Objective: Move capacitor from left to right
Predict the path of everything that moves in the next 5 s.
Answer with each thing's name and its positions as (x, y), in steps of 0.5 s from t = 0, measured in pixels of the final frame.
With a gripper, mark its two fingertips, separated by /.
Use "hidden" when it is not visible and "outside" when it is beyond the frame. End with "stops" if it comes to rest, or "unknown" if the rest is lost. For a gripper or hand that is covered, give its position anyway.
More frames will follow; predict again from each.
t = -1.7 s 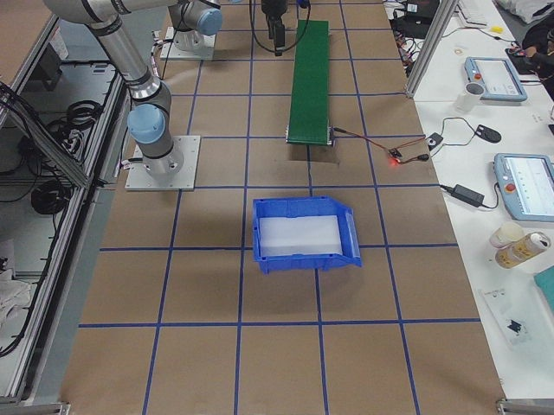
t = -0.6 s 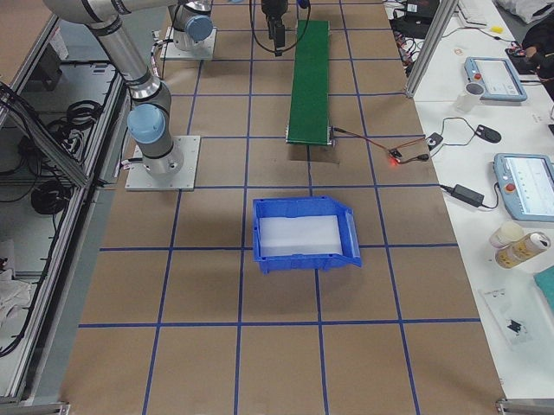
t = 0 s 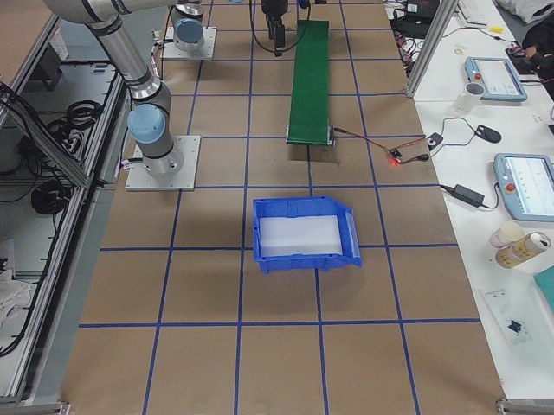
dark cylindrical capacitor: (320, 2) (315, 10) (313, 15) (312, 20) (311, 25) (310, 28) (310, 33) (310, 38) hidden hidden hidden
robot's left gripper: (318, 3)/(317, 7) (312, 11)/(312, 15) (309, 17)/(309, 20) (307, 19)/(307, 23) (307, 23)/(307, 27) (308, 21)/(308, 28) (304, 12)/(306, 22) outside/(300, 2) outside outside outside
robot's right gripper: (273, 41)/(278, 57) (273, 41)/(278, 56) (273, 41)/(278, 57) (273, 41)/(278, 57) (273, 41)/(278, 57) (272, 41)/(278, 57) (273, 42)/(278, 57) (278, 55)/(284, 71) (291, 78)/(295, 95) (301, 91)/(303, 110) (303, 92)/(305, 112)

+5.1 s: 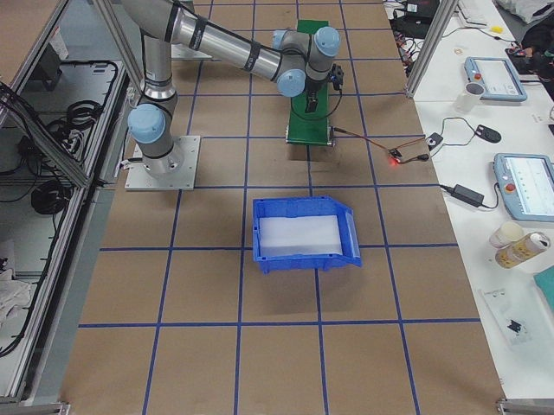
dark cylindrical capacitor: hidden hidden hidden hidden hidden hidden hidden (306, 102) (307, 110) (307, 118) (310, 125)
robot's right gripper: (305, 92)/(307, 112) (312, 95)/(315, 114) (313, 95)/(316, 114) (310, 96)/(314, 113) (311, 94)/(315, 112) (312, 93)/(312, 112) (311, 91)/(310, 109) (309, 93)/(308, 109) (309, 101)/(311, 116) (308, 113)/(310, 122) (313, 120)/(314, 126)

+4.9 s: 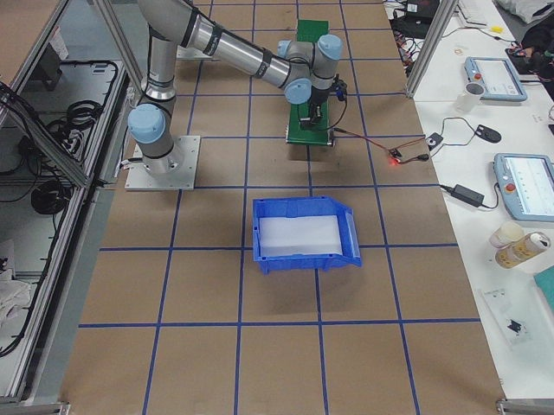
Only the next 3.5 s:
dark cylindrical capacitor: (307, 124) (320, 130) (327, 149) (320, 194) (328, 213) (331, 220) stops
robot's right gripper: (310, 120)/(311, 126) (321, 119)/(323, 125) (333, 142)/(338, 148) (319, 189)/(327, 195) (311, 209)/(327, 218) (304, 143)/(323, 160) (295, 69)/(307, 86) (287, 40)/(293, 57)

